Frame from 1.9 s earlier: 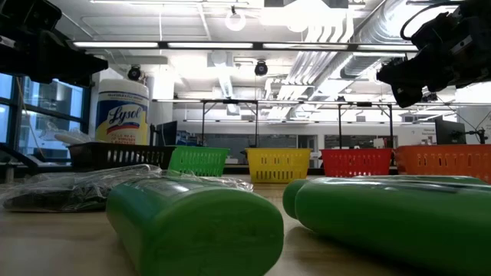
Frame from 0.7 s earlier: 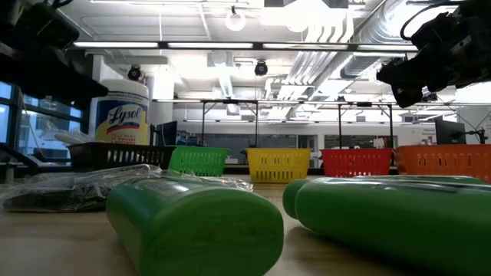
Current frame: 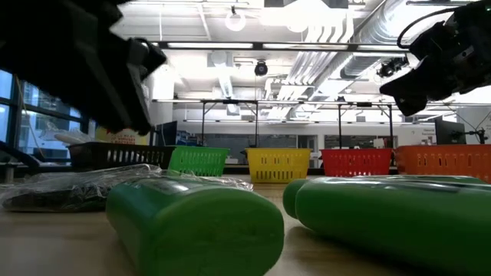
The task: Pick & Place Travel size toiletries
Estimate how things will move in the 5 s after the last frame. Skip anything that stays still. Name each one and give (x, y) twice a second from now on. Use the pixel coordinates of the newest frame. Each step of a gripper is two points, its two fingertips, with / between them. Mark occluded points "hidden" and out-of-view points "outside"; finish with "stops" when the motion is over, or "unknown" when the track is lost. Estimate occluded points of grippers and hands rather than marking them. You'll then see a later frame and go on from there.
dark oval toiletry item in clear plastic bag: (77, 191) (77, 191) (72, 191) (63, 172) (75, 88) (117, 5) (172, 12) (249, 10) hidden hidden hidden
robot's left gripper: (155, 131)/(141, 132) (154, 158)/(127, 175) (142, 167)/(120, 183) (119, 180)/(118, 181) outside outside outside outside outside outside outside
robot's right gripper: (381, 89)/(381, 89) (381, 89)/(381, 89) (380, 90)/(380, 90) (380, 88)/(379, 88) (383, 86)/(382, 86) (386, 81)/(386, 81) (389, 54)/(388, 54) (407, 25)/(381, 40) (393, 2)/(365, 18) outside outside

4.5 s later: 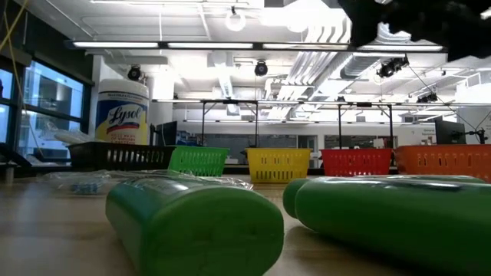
robot's left gripper: outside outside outside outside outside outside outside outside outside (118, 24)/(118, 24) (116, 49)/(116, 49)

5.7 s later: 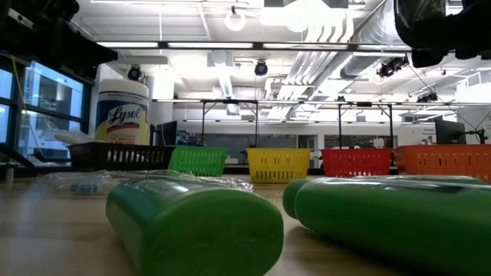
dark oval toiletry item in clear plastic bag: (424, 21) (401, 15) (381, 27) (406, 64) (432, 98) (441, 123) (438, 138) (434, 146) (433, 152) stops
robot's left gripper: (116, 55)/(116, 55) (116, 56)/(116, 56) (117, 59)/(117, 59) (117, 61)/(117, 61) (117, 63)/(117, 63) (116, 65)/(116, 65) (116, 65)/(116, 65) (116, 66)/(116, 66) (116, 66)/(116, 66) (116, 66)/(116, 66) (114, 72)/(114, 72)
robot's right gripper: (415, 26)/(412, 28) (391, 23)/(389, 25) (369, 37)/(369, 38) (435, 76)/(435, 77) (446, 110)/(445, 110) (457, 128)/(456, 127) (449, 146)/(449, 145) (471, 158)/(459, 151) outside/(482, 131) (420, 96)/(416, 96) (423, 137)/(423, 137)

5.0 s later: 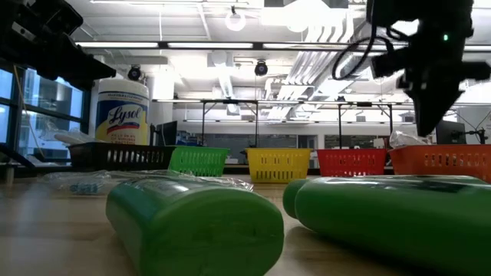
dark oval toiletry item in clear plastic bag: (433, 156) (443, 160) stops
robot's left gripper: (114, 72)/(114, 72) (114, 72)/(114, 72) (114, 73)/(114, 73) (114, 75)/(114, 75) (115, 77)/(115, 77) (100, 21)/(100, 21) (102, 28)/(102, 28) (111, 49)/(111, 49) (111, 55)/(111, 55) (109, 56)/(109, 56) (107, 59)/(107, 59)
robot's right gripper: (423, 137)/(423, 137) (439, 172)/(439, 172) (456, 180)/(456, 180) (429, 130)/(429, 130) outside outside outside outside (425, 11)/(425, 11) stops

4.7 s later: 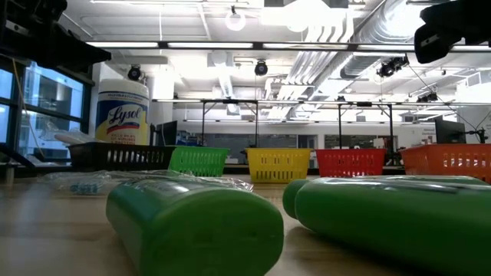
robot's left gripper: (109, 56)/(109, 56) (107, 59)/(107, 59) (107, 59)/(107, 59) (108, 59)/(108, 59) (108, 59)/(107, 59) (108, 59)/(108, 59) (108, 59)/(108, 59) (108, 42)/(108, 42) (141, 22)/(141, 22) (183, 1)/(183, 1) outside
robot's right gripper: (425, 12)/(425, 12) (424, 12)/(424, 12) (425, 13)/(425, 13) (425, 14)/(425, 14) (425, 15)/(425, 15) (425, 19)/(425, 19) (425, 19)/(425, 19) (422, 21)/(422, 21) (422, 21)/(422, 21) (422, 23)/(422, 23) (420, 27)/(420, 27)

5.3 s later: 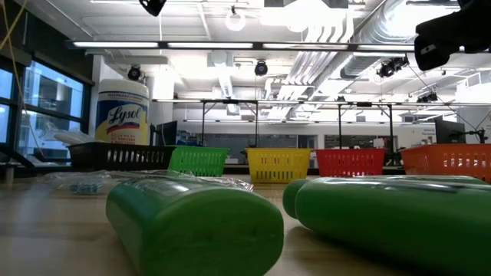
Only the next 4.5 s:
green shampoo bottle: (192, 224) (192, 224) (192, 224) (192, 224) (192, 224) (192, 224) (192, 224) (192, 224) (192, 223) (150, 62)
robot's left gripper: outside outside (136, 16)/(136, 16) (116, 43)/(116, 43) (125, 45)/(125, 45) (171, 57)/(152, 45) (203, 86)/(95, 61) (218, 192)/(104, 203) (209, 218)/(119, 228) (181, 173)/(131, 172)

